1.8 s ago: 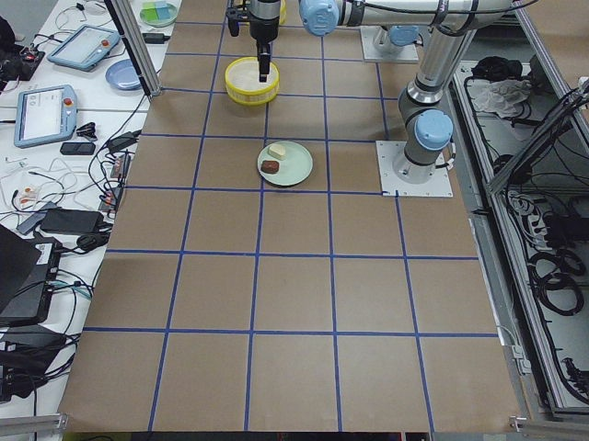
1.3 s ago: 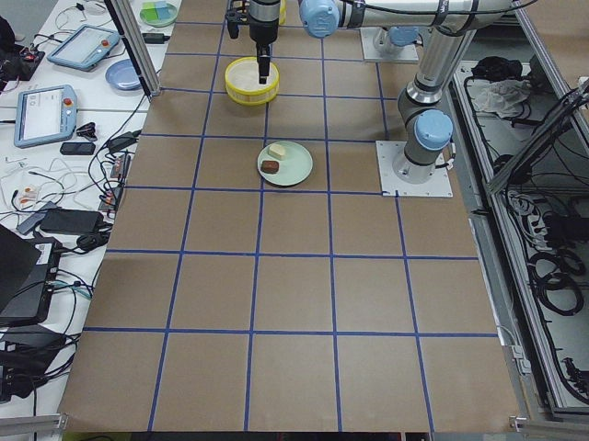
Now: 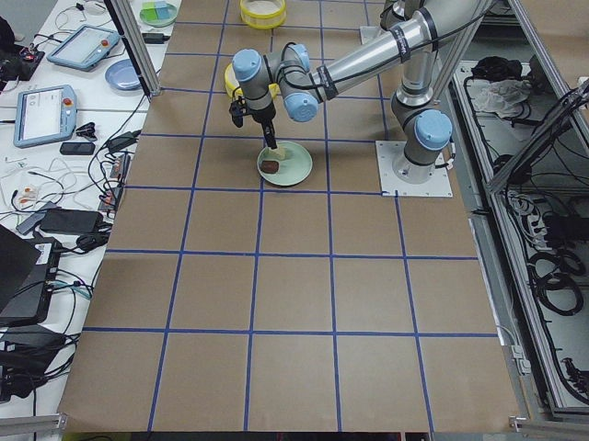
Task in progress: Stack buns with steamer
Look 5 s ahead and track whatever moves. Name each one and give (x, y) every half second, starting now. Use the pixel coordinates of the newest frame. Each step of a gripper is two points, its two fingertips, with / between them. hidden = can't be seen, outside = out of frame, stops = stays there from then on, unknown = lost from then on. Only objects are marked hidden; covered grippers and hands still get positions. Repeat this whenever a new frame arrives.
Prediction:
white bun: (277, 151) (277, 151) (277, 151) (277, 151) (273, 149) (266, 141) (256, 108) (245, 75) hidden hidden hidden
robot's left gripper: (275, 146)/(270, 127) (271, 154)/(275, 134) (272, 153)/(278, 134) (268, 158)/(276, 140) (273, 157)/(275, 151) (257, 137)/(257, 136) (231, 96)/(230, 95) (234, 74)/(233, 73) (244, 78)/(240, 69) (245, 84)/(237, 64) (243, 105)/(239, 87)

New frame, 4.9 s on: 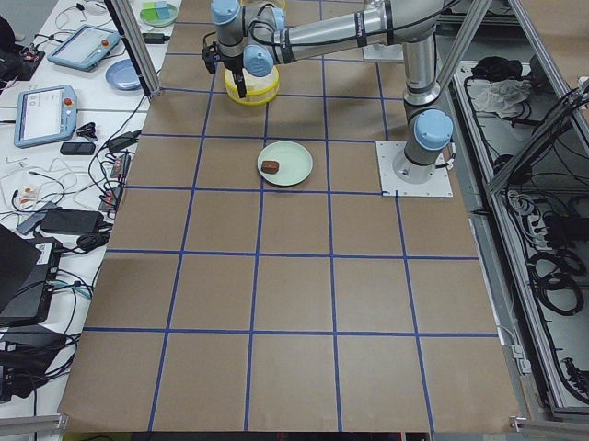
brown bun: (270, 166) (270, 166) (270, 166) (270, 166) (268, 165) (265, 165) (254, 154) (249, 145) (246, 137) (242, 129) (241, 123)
yellow steamer tier: (263, 11) (264, 10) (259, 10) (251, 9) (248, 24) (246, 41) (248, 51) (249, 57) (250, 62) (250, 67) (250, 67)
robot's left gripper: (243, 100)/(238, 81) (251, 138)/(252, 119) (265, 163)/(269, 144) (268, 172)/(273, 153) (267, 174)/(271, 160) (262, 167)/(263, 164) (251, 156)/(251, 154) (243, 144)/(243, 142) (240, 137)/(240, 135) (239, 131)/(239, 130) (239, 126)/(239, 124)
robot's right gripper: outside outside outside outside (249, 7)/(250, 6) (253, 25)/(253, 24) (256, 38)/(257, 37) (257, 42)/(257, 41) (255, 45)/(255, 44) (255, 48)/(256, 47) (258, 51)/(258, 50)

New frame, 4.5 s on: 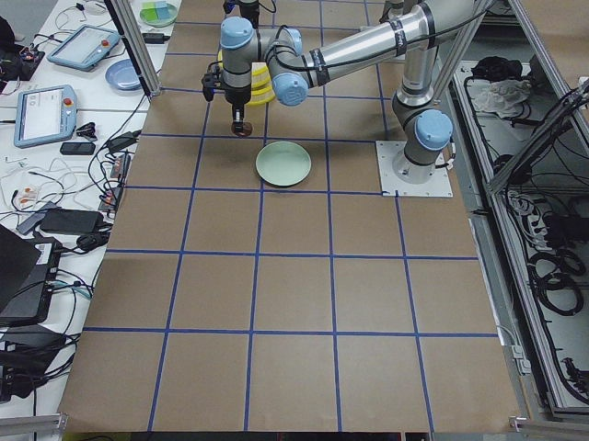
brown bun: (242, 129) (241, 123) (240, 117) (239, 112) (240, 86) (241, 58) (242, 62) (243, 68) (244, 74) stops
robot's left gripper: (239, 132)/(239, 130) (239, 126)/(239, 124) (238, 120)/(238, 118) (236, 110)/(236, 108) (235, 81)/(234, 79) (238, 59)/(238, 57) (241, 66)/(238, 58) (245, 70)/(236, 49) (244, 64)/(236, 42) (238, 70)/(236, 51) (246, 83)/(247, 65)
robot's right gripper: (255, 48)/(256, 47) (258, 51)/(258, 50) (259, 52)/(259, 51) (256, 50)/(258, 44) (257, 16)/(258, 4) outside outside outside stops

